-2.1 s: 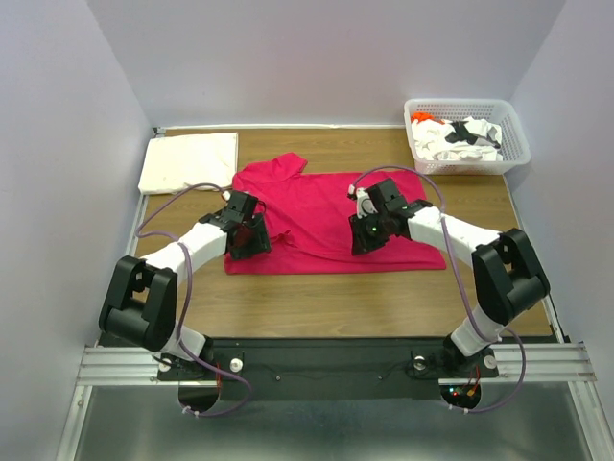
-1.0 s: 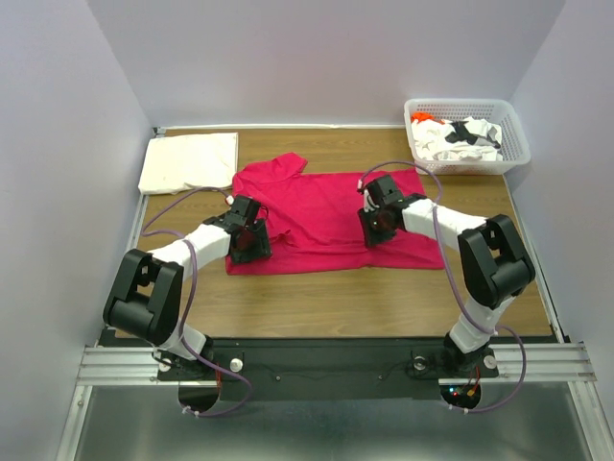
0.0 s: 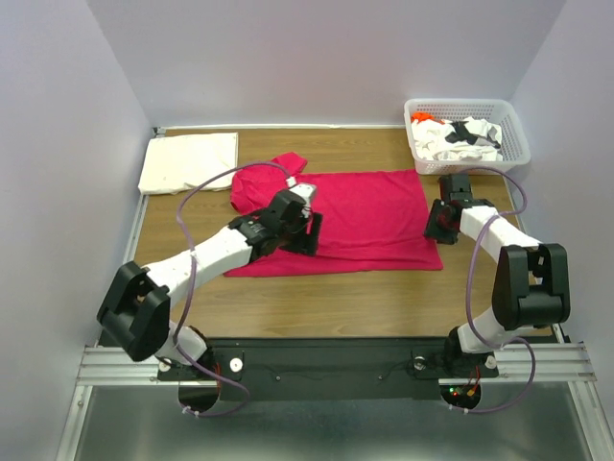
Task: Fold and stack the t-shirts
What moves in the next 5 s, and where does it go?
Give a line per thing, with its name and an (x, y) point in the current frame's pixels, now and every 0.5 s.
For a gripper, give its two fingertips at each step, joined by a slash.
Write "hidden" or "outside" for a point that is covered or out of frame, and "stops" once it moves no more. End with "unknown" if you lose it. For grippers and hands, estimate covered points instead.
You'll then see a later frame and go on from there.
robot's left gripper: (293, 239)/(316, 246) (335, 259)/(347, 268) (340, 262)/(349, 269) (342, 264)/(350, 271) (342, 265)/(349, 271) (337, 263)/(353, 278) (294, 231)/(315, 236) (233, 264)/(244, 260) (222, 268)/(234, 262) (222, 242)/(247, 230) (242, 243)/(262, 232)
robot's right gripper: (429, 237)/(438, 240) (428, 239)/(435, 241) (427, 241)/(434, 243) (429, 243)/(431, 243) (439, 237)/(439, 237) (437, 229)/(444, 232) (426, 245)/(433, 249) (426, 254)/(432, 258) (437, 259)/(443, 263) (407, 230)/(421, 235) (396, 232)/(414, 236)

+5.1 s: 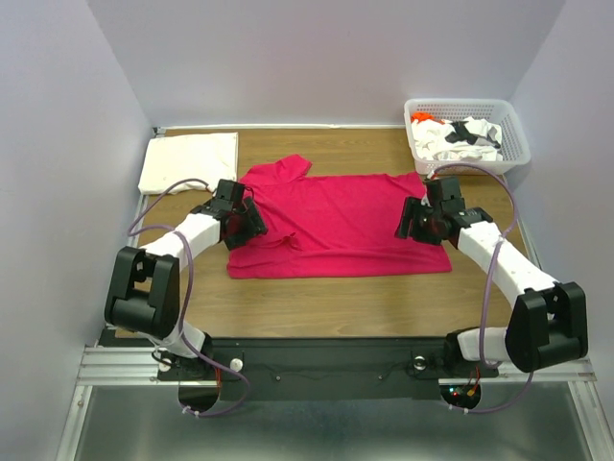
robot's left gripper: (245, 242)/(265, 232) (254, 236)/(270, 227) (253, 220)/(271, 210) (242, 241)/(265, 231) (249, 244)/(267, 236) (259, 229)/(261, 228) (260, 226)/(260, 226) (262, 221)/(262, 221) (258, 218)/(263, 214) (239, 216)/(258, 201) (242, 261)/(258, 255)
robot's right gripper: (396, 234)/(415, 238) (399, 234)/(418, 238) (400, 234)/(419, 237) (397, 235)/(416, 237) (397, 237)/(416, 239) (397, 237)/(416, 239) (397, 242)/(416, 244) (400, 245)/(419, 247) (404, 246)/(423, 250) (401, 251)/(417, 254) (395, 257)/(408, 261)

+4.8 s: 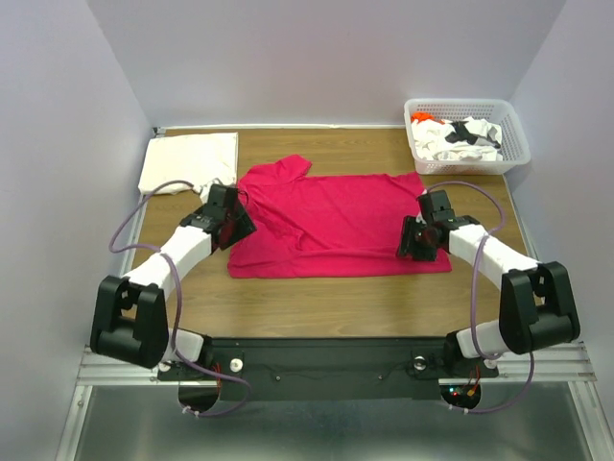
red t-shirt: (336, 223) (334, 224) (336, 235) (337, 236) (338, 239) (339, 245) (340, 250) stops
robot's left gripper: (236, 240)/(252, 230) (236, 266)/(250, 259) (220, 277)/(245, 265) (239, 215)/(263, 208) (243, 242)/(266, 237) (234, 258)/(260, 252) (231, 193)/(255, 190) (240, 203)/(257, 202) (241, 201)/(260, 201) (240, 194)/(261, 192) (241, 197)/(260, 195)
robot's right gripper: (396, 255)/(410, 258) (401, 256)/(412, 264) (409, 271)/(423, 281) (393, 229)/(405, 233) (397, 246)/(410, 249) (404, 261)/(419, 265) (427, 217)/(440, 221) (431, 217)/(443, 221) (436, 210)/(447, 215) (435, 206)/(446, 210) (435, 206)/(445, 209)

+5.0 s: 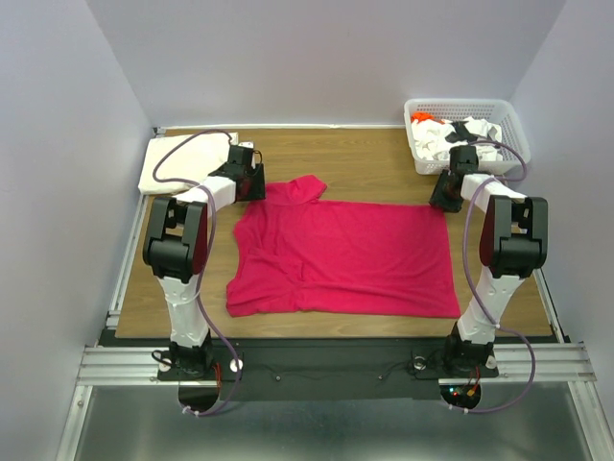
red t-shirt: (341, 254) (340, 252) (340, 252) (339, 251) (339, 250) (340, 245) (340, 252) (340, 258) (339, 264) stops
robot's left gripper: (241, 197)/(260, 195) (245, 196)/(258, 195) (251, 195)/(255, 195) (253, 195)/(253, 195) (248, 195)/(248, 195) (245, 185)/(245, 185) (239, 197)/(239, 197) (237, 215)/(237, 215) (239, 234)/(239, 234) (234, 245)/(242, 244) (227, 214)/(253, 211)
robot's right gripper: (435, 206)/(445, 209) (435, 205)/(445, 209) (435, 205)/(444, 208) (439, 204)/(439, 204) (439, 204)/(439, 204) (445, 193)/(445, 193) (449, 208)/(449, 208) (450, 221)/(450, 221) (450, 233)/(450, 233) (443, 242)/(452, 247) (401, 201)/(415, 206)

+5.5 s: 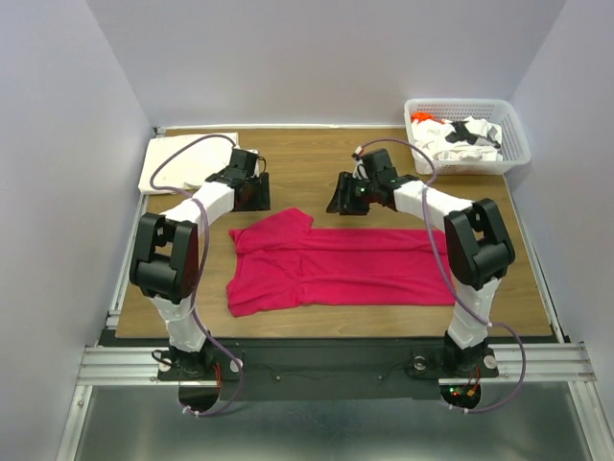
robot's left gripper: (244, 208)/(265, 208) (258, 217)/(273, 217) (272, 215)/(272, 215) (274, 207)/(274, 207) (274, 254)/(274, 254) (273, 284)/(275, 283) (259, 279)/(281, 275) (273, 267)/(297, 268) (286, 269)/(304, 274) (294, 290)/(309, 293) (292, 289)/(311, 292)
robot's right gripper: (326, 210)/(338, 213) (303, 219)/(313, 222) (305, 221)/(305, 221) (304, 224)/(304, 224) (301, 252)/(301, 252) (308, 267)/(313, 265) (314, 262)/(321, 257) (314, 259)/(326, 252) (339, 256)/(353, 250) (351, 240)/(368, 235) (365, 233)/(382, 230)

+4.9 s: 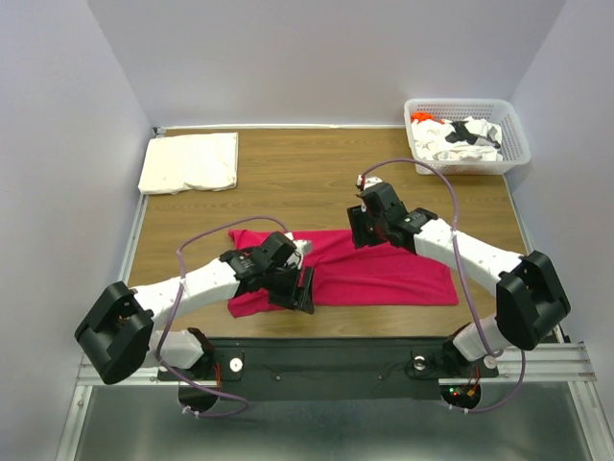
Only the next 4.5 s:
red t-shirt: (341, 270) (341, 270) (333, 264) (324, 257) stops
robot's left gripper: (294, 306)/(312, 309) (255, 236)/(266, 233) (237, 233)/(244, 230) (229, 218)/(250, 209) (203, 219)/(230, 208) (200, 233)/(228, 223) (201, 230)/(228, 220) (202, 229)/(229, 220) (218, 226)/(245, 220) (324, 221)/(341, 229)
robot's right gripper: (356, 238)/(372, 234) (416, 221)/(428, 226) (434, 234)/(443, 240) (433, 212)/(442, 218) (394, 219)/(404, 221) (390, 234)/(400, 235) (388, 242)/(398, 243) (389, 255)/(399, 256) (395, 253)/(403, 254) (405, 230)/(410, 231)

